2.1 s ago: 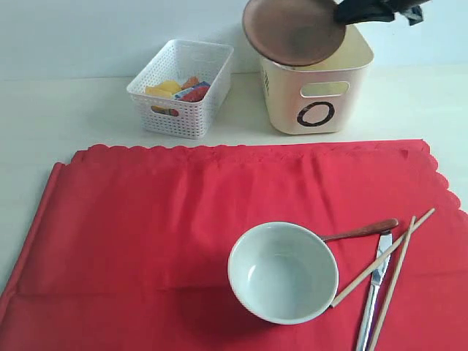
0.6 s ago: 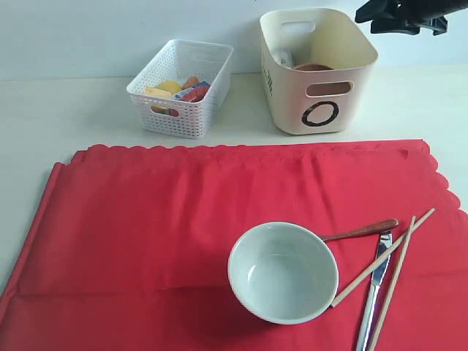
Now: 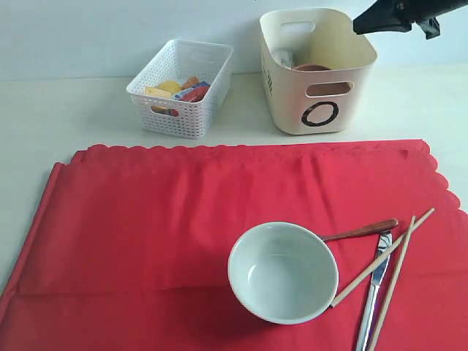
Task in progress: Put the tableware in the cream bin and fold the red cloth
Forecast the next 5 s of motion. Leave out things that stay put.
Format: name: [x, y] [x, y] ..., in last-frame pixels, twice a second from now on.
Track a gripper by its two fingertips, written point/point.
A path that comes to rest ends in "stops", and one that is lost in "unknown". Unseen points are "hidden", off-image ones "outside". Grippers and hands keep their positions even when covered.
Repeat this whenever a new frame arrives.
pale green bowl: [283, 273] [283, 273] [283, 273] [283, 273] [283, 273] [283, 273] [283, 273] [284, 274] [281, 276] [273, 259] [247, 163]
black robot gripper: [353, 23]/[355, 31] [352, 57]/[353, 65] [351, 90]/[352, 99] [340, 128]/[341, 138] [321, 167]/[323, 179] [303, 207]/[306, 221] [299, 238]/[312, 258] [302, 241]/[317, 263] [299, 241]/[314, 262] [292, 223]/[307, 242] [269, 134]/[285, 149]

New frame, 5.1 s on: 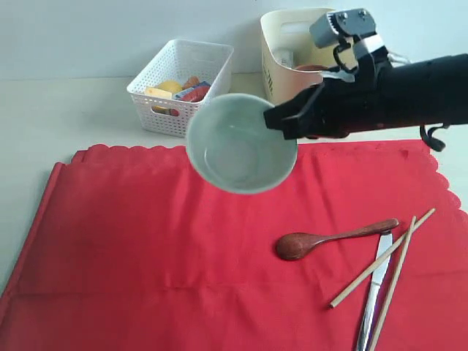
pale green bowl: [241, 143] [266, 112] [291, 80] [315, 48] [319, 60] [323, 72] [325, 79] stops
silver table knife: [374, 291] [374, 291] [374, 291] [374, 291] [374, 291] [374, 291] [374, 291] [374, 291] [374, 291] [374, 291] [364, 288]
wooden chopstick: [383, 257] [383, 257] [383, 257] [383, 257] [383, 257] [383, 257] [383, 257] [383, 257] [383, 257] [383, 257] [373, 253]
wooden chopstick: [393, 285] [393, 285] [393, 285] [393, 285] [393, 285] [393, 285] [393, 285] [393, 285] [393, 285] [393, 285] [383, 282]
black robot gripper: [265, 116]/[281, 130] [287, 88]/[301, 102] [310, 59]/[321, 75] [332, 31]/[341, 47] [316, 24]/[322, 38] [300, 16]/[303, 29] [288, 31]/[288, 45] [305, 110]/[302, 129] [328, 192]/[321, 214] [327, 220]/[325, 241] [306, 224]/[305, 244]

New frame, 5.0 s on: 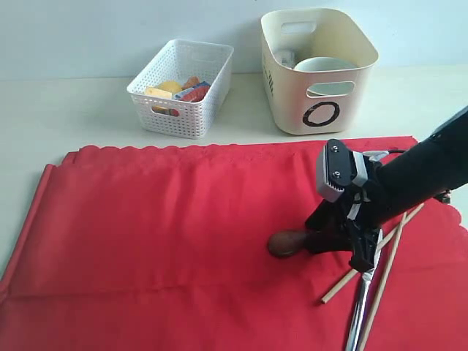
brown wooden spoon: [322, 235] [324, 234] [324, 221] [325, 199] [310, 144] [296, 72] [281, 29] [279, 27] [292, 45] [299, 58] [304, 64]
wooden chopstick: [373, 253] [380, 258] stops
black robot gripper: [306, 224]/[305, 244] [304, 224]/[304, 239] [304, 211]/[305, 223] [305, 188]/[306, 199] [292, 132]/[294, 142] [280, 58]/[283, 68] [267, 15]/[270, 25] [264, 14]/[268, 23] [276, 33]/[279, 40] [279, 38]/[279, 52] [280, 27]/[279, 41]

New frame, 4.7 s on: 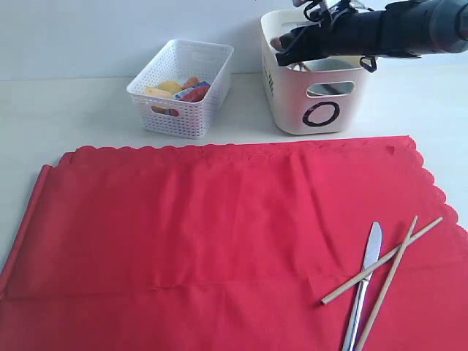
silver table knife: [363, 287] [363, 287] [363, 287] [363, 287] [363, 287] [363, 287] [363, 287] [363, 287] [362, 287] [350, 280] [335, 268]
wooden chopstick: [387, 284] [387, 284] [387, 284] [387, 284] [387, 284] [387, 284] [387, 284] [387, 284] [385, 284] [382, 277] [378, 264]
black robot gripper: [279, 39]/[278, 57] [280, 19]/[280, 30] [280, 0]/[282, 4] [311, 9]/[316, 26] [355, 42]/[368, 80] [409, 118]/[422, 127] [423, 205]/[442, 217] [405, 257]/[417, 264] [395, 261]/[405, 273] [392, 263]/[400, 274] [393, 262]/[399, 268]

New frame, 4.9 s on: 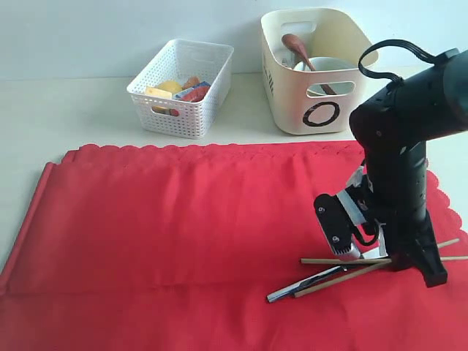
silver table knife: [336, 270] [331, 262] [329, 261] [328, 260] [328, 260] [328, 260] [328, 260] [328, 260] [328, 260] [327, 258] [327, 254]
wooden chopstick: [387, 260] [377, 253] [374, 255] [371, 256] [371, 260] [371, 258] [373, 256] [376, 251] stops
wooden chopstick: [377, 267] [382, 254] [379, 258] [376, 262] [375, 263] [377, 260] [378, 257] [378, 257] [378, 257] [380, 258] [381, 259]
black robot gripper: [393, 264]/[399, 270] [393, 256]/[399, 261] [380, 248]/[386, 254] [366, 240]/[373, 246] [357, 255]/[364, 264] [354, 261]/[361, 269] [354, 260]/[361, 265] [357, 254]/[364, 259] [360, 256]/[368, 271] [358, 259]/[366, 271] [354, 260]/[361, 268]

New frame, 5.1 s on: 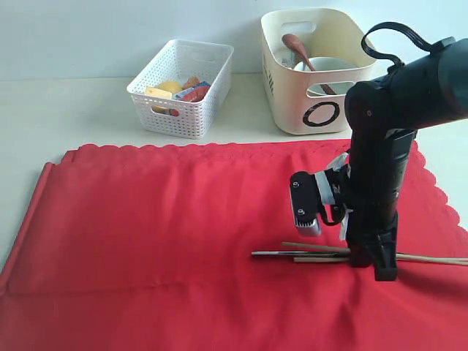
wooden chopstick: [376, 254] [373, 253] [370, 253] [369, 253] [369, 253] [369, 253] [368, 258] [365, 264] [366, 263] [365, 258] [345, 189]
wooden chopstick: [382, 260] [382, 258] [382, 256] [382, 255] [382, 255] [382, 255] [378, 260] [372, 268] [371, 266] [371, 261] [354, 190]
black robot gripper: [353, 260]/[361, 267] [346, 258]/[353, 264] [339, 256]/[345, 262] [334, 256]/[341, 266] [331, 257]/[339, 271] [330, 257]/[338, 275] [321, 261]/[329, 279] [307, 268]/[313, 282] [310, 269]/[316, 279] [312, 263]/[317, 273] [309, 192]/[315, 201]

